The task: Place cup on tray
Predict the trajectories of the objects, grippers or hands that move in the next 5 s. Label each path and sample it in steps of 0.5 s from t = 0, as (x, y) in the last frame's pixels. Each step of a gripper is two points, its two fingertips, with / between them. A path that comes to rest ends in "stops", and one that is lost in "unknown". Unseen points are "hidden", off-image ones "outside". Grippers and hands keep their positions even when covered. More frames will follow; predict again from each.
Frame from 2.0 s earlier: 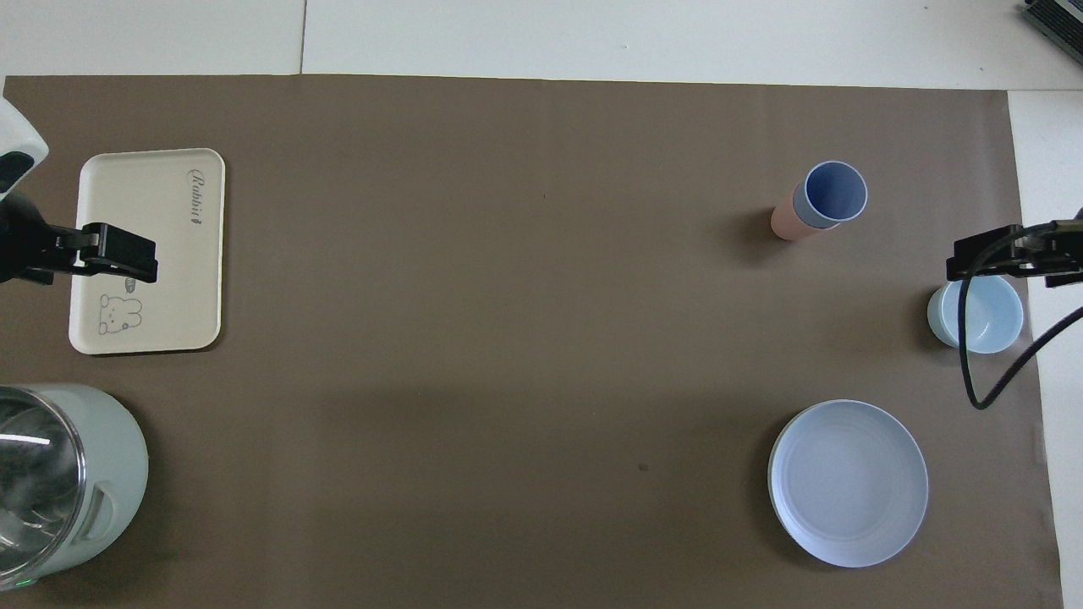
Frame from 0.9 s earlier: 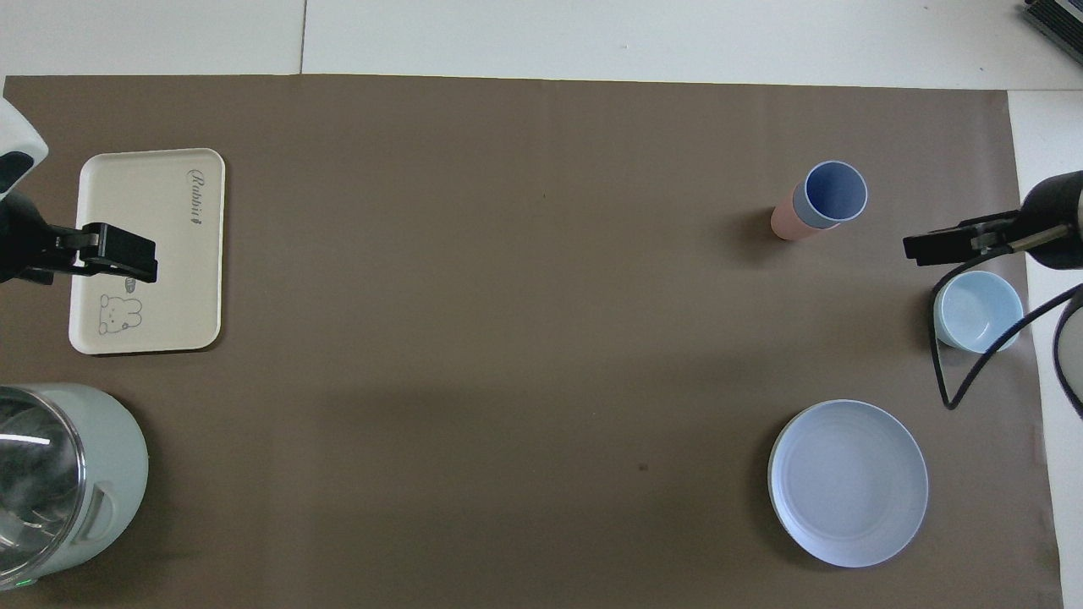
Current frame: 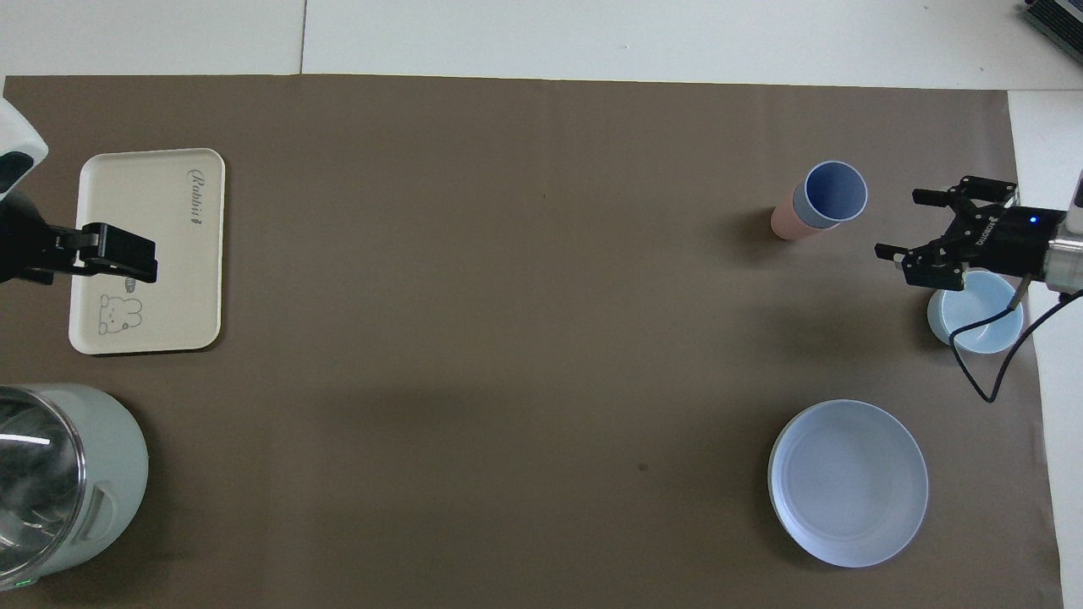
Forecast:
blue cup: (826, 198) (826, 198) (826, 198) (822, 199) (822, 197) (824, 196) (823, 190) (819, 168) (786, 162) (711, 188) (683, 207)
pink cup: (809, 210) (809, 210) (809, 210) (807, 210) (806, 208) (807, 206) (807, 203) (806, 187) (784, 182) (725, 199) (703, 213)
robot's left gripper: (146, 270)/(48, 273) (146, 270)/(48, 273) (146, 271)/(48, 273) (147, 271)/(49, 273) (156, 272)/(58, 273) (160, 274)/(62, 275) (169, 275)/(73, 276) (196, 268)/(106, 271) (314, 243)/(238, 261) (535, 198)/(480, 233) (636, 198)/(594, 226)
robot's right gripper: (909, 196)/(874, 246) (874, 204)/(842, 249) (846, 203)/(815, 246) (827, 199)/(796, 242) (832, 186)/(800, 230) (823, 183)/(791, 228) (820, 183)/(789, 224) (820, 161)/(791, 199) (805, 150)/(774, 199) (735, 173)/(710, 233) (711, 189)/(689, 253)

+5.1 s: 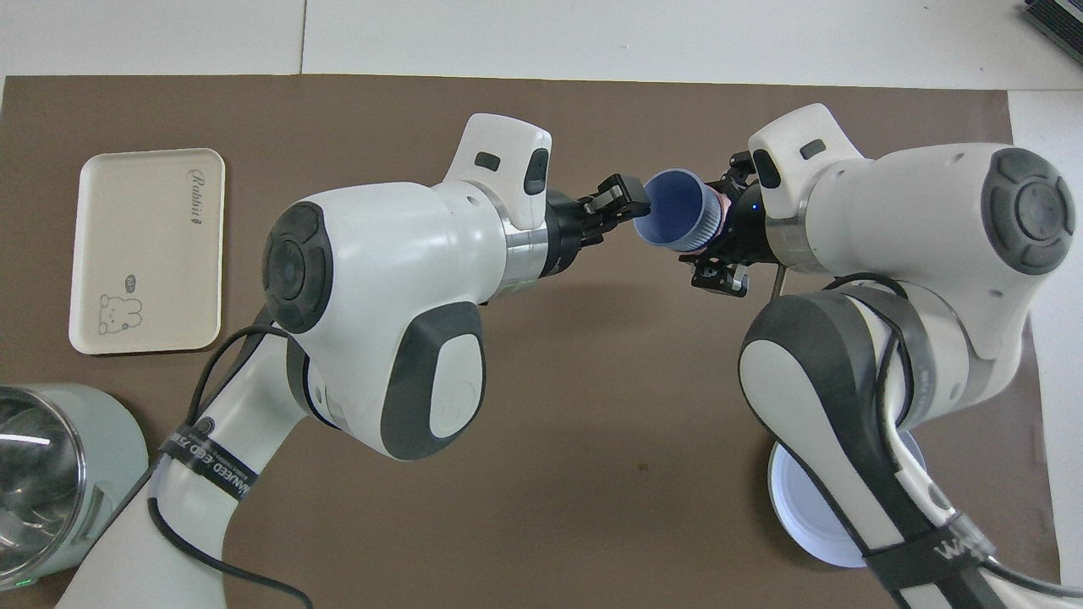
blue cup: (680, 210) (675, 215) (678, 216) (658, 204) (569, 165) (451, 148) (296, 190) (140, 231) (112, 249) (120, 253) (122, 254)
pink cup: (701, 215) (696, 218) (696, 220) (696, 220) (694, 222) (706, 219) (753, 206) (800, 193) (812, 198) (815, 209) (816, 213)
robot's left gripper: (642, 201)/(599, 228) (664, 228)/(631, 246) (655, 231)/(648, 235) (642, 222)/(637, 225) (499, 165)/(495, 168) (282, 122)/(279, 125) (98, 178)/(94, 180) (64, 232)/(60, 233) (80, 251)/(76, 252) (84, 242)/(63, 245) (76, 215)/(17, 228)
robot's right gripper: (710, 190)/(689, 253) (705, 191)/(686, 255) (708, 193)/(690, 257) (708, 193)/(689, 257) (709, 191)/(690, 255) (755, 163)/(726, 224) (807, 141)/(775, 190) (815, 159)/(786, 200) (822, 179)/(795, 219) (830, 186)/(799, 231) (841, 166)/(806, 215)

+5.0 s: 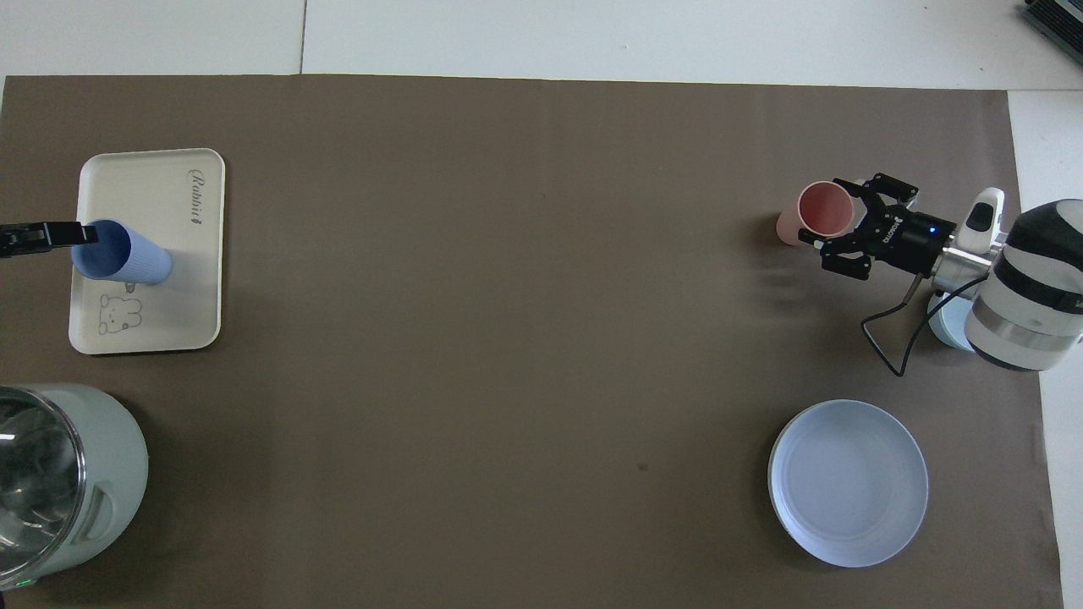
robot's left gripper: (76, 215)/(17, 228) (126, 242)/(46, 246) (94, 279)/outside (98, 243)/(0, 238) (101, 230)/(5, 230) (109, 235)/(14, 234) (110, 235)/(16, 235) (105, 235)/(10, 235) (110, 235)/(15, 235) stops
robot's right gripper: (841, 167)/(806, 215) (872, 164)/(835, 213) (897, 186)/(842, 230) (904, 240)/(829, 264) (1012, 254)/(917, 258) outside/(998, 287) (1074, 297)/(974, 294) (1079, 323)/(980, 319) stops

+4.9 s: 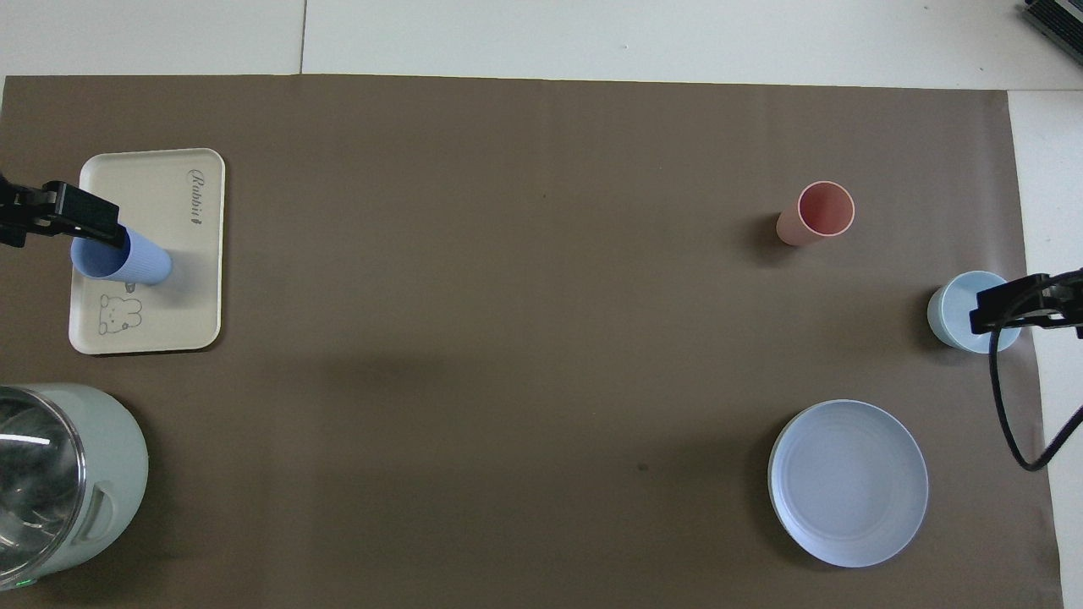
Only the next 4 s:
robot's right gripper: (1080, 326)/(980, 321) (1080, 326)/(981, 321) outside/(985, 321) outside/(986, 319) outside/(986, 313) outside/(987, 307) outside/(989, 304) outside/(1024, 313) outside/(1009, 306)

